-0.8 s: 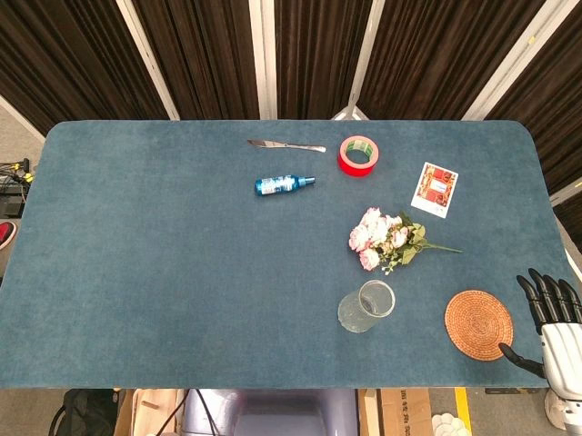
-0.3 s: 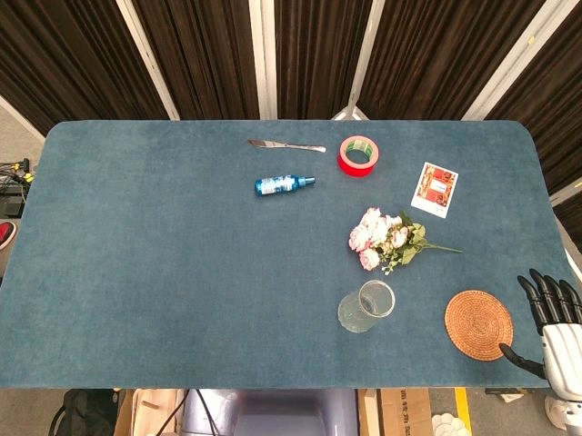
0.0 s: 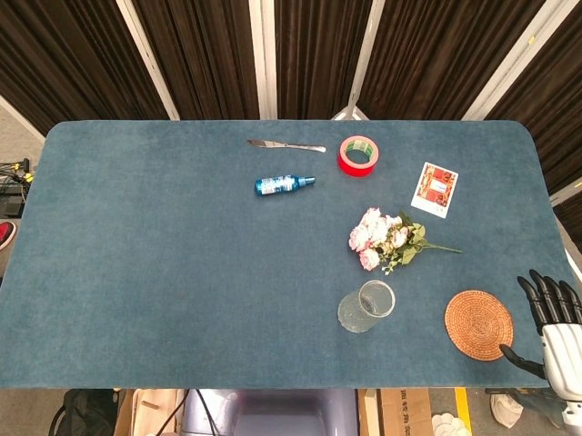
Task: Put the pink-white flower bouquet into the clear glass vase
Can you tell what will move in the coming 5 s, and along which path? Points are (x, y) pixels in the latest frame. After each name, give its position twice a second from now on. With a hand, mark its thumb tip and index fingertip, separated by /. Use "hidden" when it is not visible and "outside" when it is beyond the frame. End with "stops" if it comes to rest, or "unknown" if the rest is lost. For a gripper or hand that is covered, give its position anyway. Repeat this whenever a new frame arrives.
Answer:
pink-white flower bouquet: (390, 241) (390, 241) (390, 241) (390, 241) (390, 241) (389, 241) (389, 245) (387, 240) (394, 211) (401, 203) (398, 223)
five-fingered robot hand: (501, 346)/(519, 278) (489, 338)/(504, 270) (457, 292)/(462, 224) (416, 282)/(414, 221) (394, 275)/(394, 217) (384, 269)/(383, 216) (383, 263)/(379, 220) (383, 253)/(383, 215) (400, 227)/(401, 186) (417, 228)/(416, 182) (420, 255)/(417, 206)

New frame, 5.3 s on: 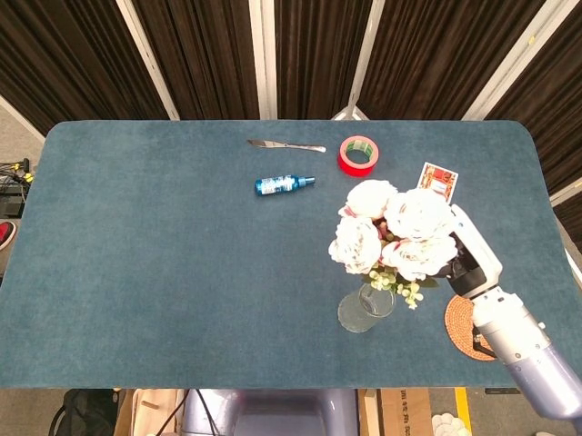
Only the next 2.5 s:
pink-white flower bouquet: (393, 240) (397, 245) (393, 266) (370, 290) stops
five-fingered robot hand: (415, 272)/(412, 223) (416, 273)/(414, 227) (411, 292)/(406, 247) (394, 318)/(377, 248) (418, 314)/(420, 231) (491, 317)/(497, 227)

